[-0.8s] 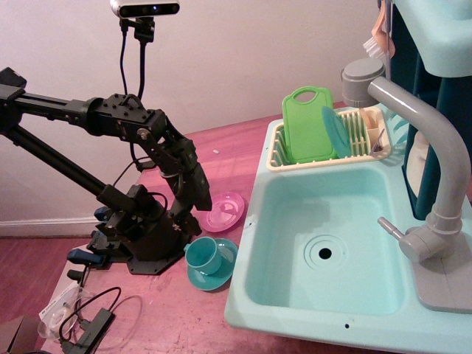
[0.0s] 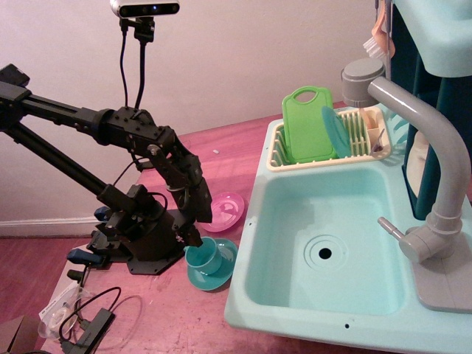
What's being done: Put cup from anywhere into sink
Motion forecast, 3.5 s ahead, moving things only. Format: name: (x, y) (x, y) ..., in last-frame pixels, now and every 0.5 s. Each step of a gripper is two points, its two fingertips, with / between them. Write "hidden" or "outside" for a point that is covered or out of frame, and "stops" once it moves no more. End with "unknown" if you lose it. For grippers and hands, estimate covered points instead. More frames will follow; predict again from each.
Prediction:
teal cup: (203, 256) (203, 256) (203, 257) (213, 258) (215, 260) (198, 210) (240, 215) (259, 238)
black robot gripper: (197, 245)/(207, 222) (204, 251)/(215, 229) (209, 257)/(219, 239) (217, 248)/(223, 241) (221, 247)/(226, 243) (202, 194)/(207, 189) (249, 199)/(253, 194) (271, 224)/(276, 218)

